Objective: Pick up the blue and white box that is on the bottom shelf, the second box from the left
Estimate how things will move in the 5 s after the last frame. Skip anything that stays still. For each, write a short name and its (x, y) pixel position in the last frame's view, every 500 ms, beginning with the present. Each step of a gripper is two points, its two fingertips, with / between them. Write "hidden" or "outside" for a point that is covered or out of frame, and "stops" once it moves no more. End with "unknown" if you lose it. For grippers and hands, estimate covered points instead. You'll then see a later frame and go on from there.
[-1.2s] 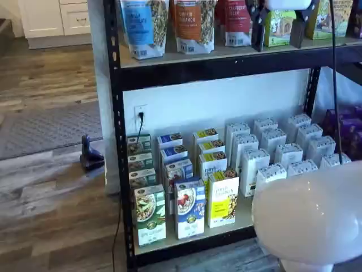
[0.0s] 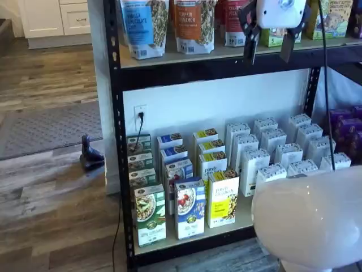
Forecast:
robot gripper: (249, 65)/(284, 61) (245, 84)/(279, 80) (237, 106)/(271, 102) (229, 124)/(262, 119) (221, 141)/(253, 136) (215, 156)/(247, 151) (213, 166)/(243, 161) (210, 173)/(239, 169) (207, 179)/(236, 175) (202, 182)/(229, 177) (196, 183)/(222, 177)

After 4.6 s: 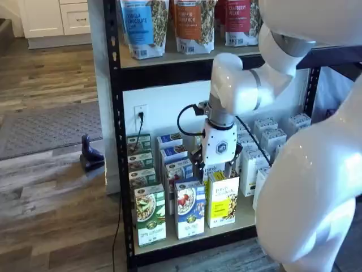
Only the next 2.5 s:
robot gripper: (200, 182)/(227, 177) (195, 184)/(221, 177) (190, 186)/(215, 180) (187, 190)/(212, 186) (187, 193)/(210, 188) (185, 190)/(208, 186)

